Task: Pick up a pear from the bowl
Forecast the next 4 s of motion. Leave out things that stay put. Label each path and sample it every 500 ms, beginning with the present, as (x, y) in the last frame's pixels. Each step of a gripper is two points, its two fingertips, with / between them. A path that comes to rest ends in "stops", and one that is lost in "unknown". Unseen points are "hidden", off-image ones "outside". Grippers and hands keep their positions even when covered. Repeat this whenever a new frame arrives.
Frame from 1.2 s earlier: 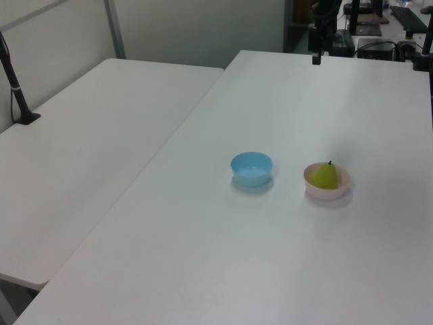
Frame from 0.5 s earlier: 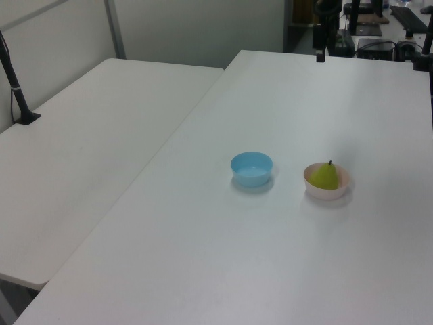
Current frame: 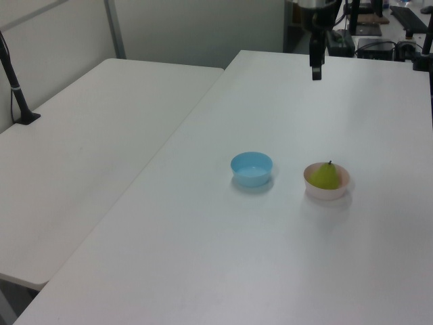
green pear: (324, 177) (324, 177) (324, 177) (321, 175) (318, 160) (314, 110) (313, 111) (306, 131) (304, 135)
robot gripper: (317, 79)/(321, 64) (328, 130)/(328, 114) (331, 177)/(328, 158) (325, 186)/(323, 170) (321, 172)/(320, 156) (315, 122)/(315, 107) (312, 122)/(313, 108) (306, 140)/(306, 127) (304, 142)/(304, 129)

